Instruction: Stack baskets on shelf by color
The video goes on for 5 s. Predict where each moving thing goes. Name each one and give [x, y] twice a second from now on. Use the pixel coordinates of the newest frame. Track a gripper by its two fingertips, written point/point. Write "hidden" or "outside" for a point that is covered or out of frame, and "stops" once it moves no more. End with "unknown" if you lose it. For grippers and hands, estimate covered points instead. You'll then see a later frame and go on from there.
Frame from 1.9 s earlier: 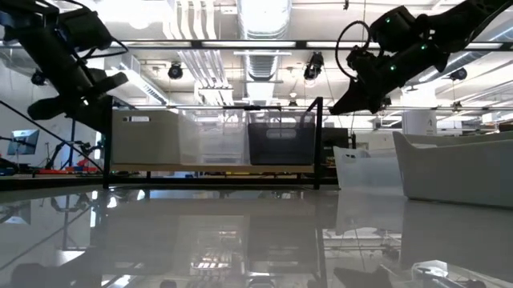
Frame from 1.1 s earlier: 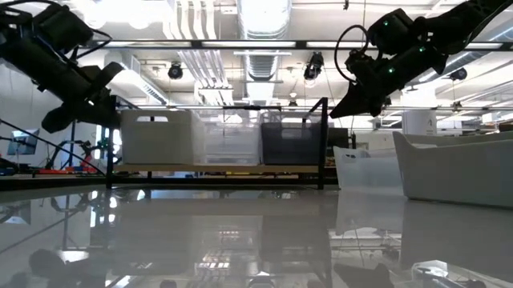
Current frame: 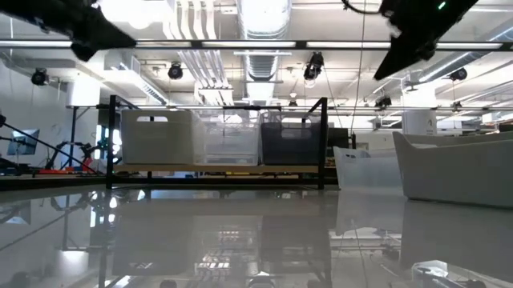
beige plastic basket: [481, 168] [481, 168] [481, 168] [475, 166] [280, 161] [160, 158] [157, 158] stops
left gripper: [135, 46]/[136, 42] [170, 45]/[172, 40] [205, 18]/[208, 10] outside outside outside outside outside [176, 47]/[180, 42] [171, 139]/[164, 108] [157, 165]/[158, 149]
right gripper: [374, 77]/[378, 80] outside outside [511, 132]/[511, 148] [279, 145]/[273, 158] [171, 112]/[164, 127] [285, 40]/[285, 56] [392, 40]/[398, 48] [417, 81]/[423, 90] [416, 94]/[422, 104] [416, 94]/[422, 104]

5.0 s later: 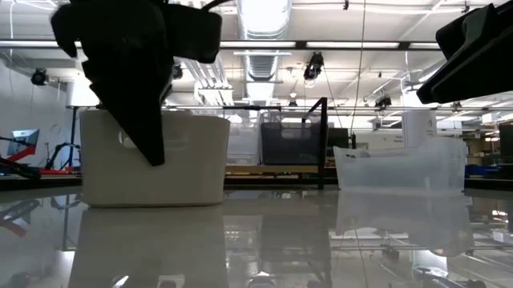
beige plastic basket: [154, 158] [153, 158] [153, 158] [152, 148] [148, 124] [144, 99] [161, 44] [170, 63] [158, 99] [158, 104] [158, 109]
left gripper: [157, 165]/[158, 149] [150, 87]/[156, 57] [156, 118]/[158, 94] [161, 140]/[159, 127] [152, 106]/[153, 97] [143, 73]/[147, 67] [156, 21]/[158, 18] [165, 51]/[167, 48] [155, 88]/[157, 85] [152, 92]/[155, 89] [152, 93]/[157, 90]

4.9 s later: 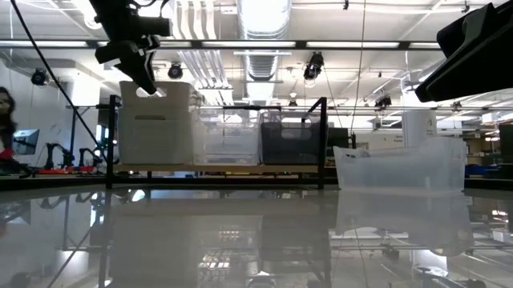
beige plastic basket: [158, 106] [157, 118] [157, 122] [157, 116] [156, 114] [155, 120] stops
left gripper: [151, 94]/[156, 90] [154, 90]/[159, 86] [152, 98]/[156, 94] [153, 93]/[156, 90] [155, 88]/[158, 85] [154, 88]/[159, 85] [166, 78]/[172, 76] [175, 18]/[180, 18] outside outside outside
right gripper: [414, 91]/[421, 102] [414, 91]/[421, 102] [414, 91]/[421, 102] [414, 91]/[421, 102] [414, 91]/[421, 102] [415, 91]/[421, 102] [421, 79]/[428, 90] [450, 80]/[457, 87] [448, 126]/[460, 129] [438, 138]/[463, 145] [455, 159]/[471, 163]

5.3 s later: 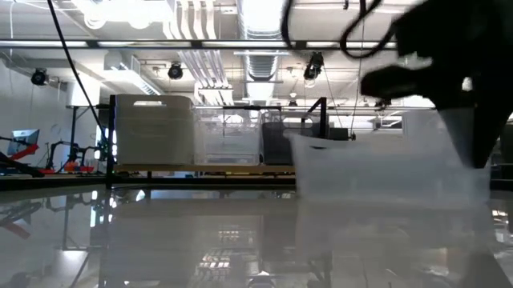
clear plastic basket: [394, 164] [306, 159] [271, 157] [271, 157] [271, 157] [275, 158] [283, 133] [232, 28] [236, 74] [229, 86] [226, 97]
left gripper: outside outside [269, 34]/[272, 27] [281, 81]/[285, 76] [276, 127]/[281, 118] [262, 147]/[266, 136] [244, 120]/[247, 114] [200, 41]/[206, 38] [209, 74]/[212, 70] [200, 84]/[207, 79] [198, 82]/[208, 76]
right gripper: [468, 165]/[479, 167] [394, 118]/[453, 121] outside outside outside outside outside outside outside outside outside

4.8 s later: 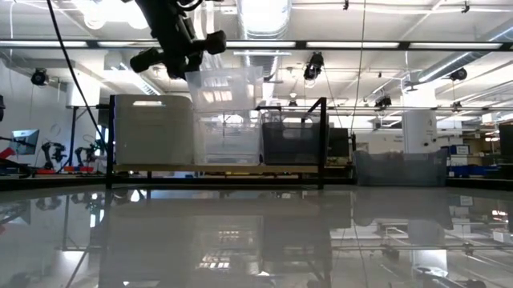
clear plastic basket: [225, 93] [226, 105] [227, 116] [228, 126] stops
smoky gray plastic basket: [400, 168] [400, 168] [400, 168] [400, 168] [400, 168] [400, 168] [400, 168] [399, 168] [399, 168] [408, 168] [437, 158]
left gripper: [195, 90]/[204, 84] [203, 71]/[212, 65] [212, 53]/[220, 46] [217, 41]/[225, 33] [207, 53]/[214, 41] [197, 65]/[203, 50] [196, 67]/[201, 51] [197, 63]/[203, 45] [199, 62]/[204, 43] stops
right gripper: outside outside outside outside outside [384, 151]/[390, 155] [399, 165]/[405, 169] [408, 173]/[412, 178] [394, 147]/[397, 150] [404, 174]/[407, 177] [415, 167]/[419, 170]

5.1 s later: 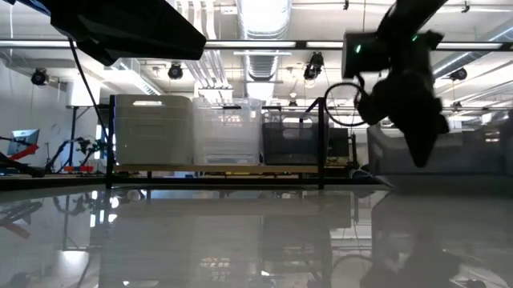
smoky gray plastic basket: [443, 156] [377, 142] [302, 150] [260, 154] [269, 151] [287, 129] [315, 68] [288, 33] [288, 71] [297, 95] [303, 95]
black metal rack with wooden shelf: [217, 142] [217, 142] [217, 142] [217, 142] [217, 142] [217, 142] [217, 142] [217, 142] [219, 142] [224, 142] [229, 142]
smoky gray plastic basket: [293, 139] [293, 139] [293, 139] [293, 139] hidden [293, 139] [293, 139] [293, 139] [295, 139] [300, 139] [305, 139]
right gripper: [418, 164]/[422, 167] [373, 140]/[332, 147] [332, 99]/[321, 103] [314, 99]/[322, 102] [329, 157]/[340, 163] [340, 171]/[351, 178] [335, 62]/[339, 68] [278, 28]/[280, 34] [277, 73]/[279, 77] [288, 98]/[290, 102] [293, 99]/[295, 103]

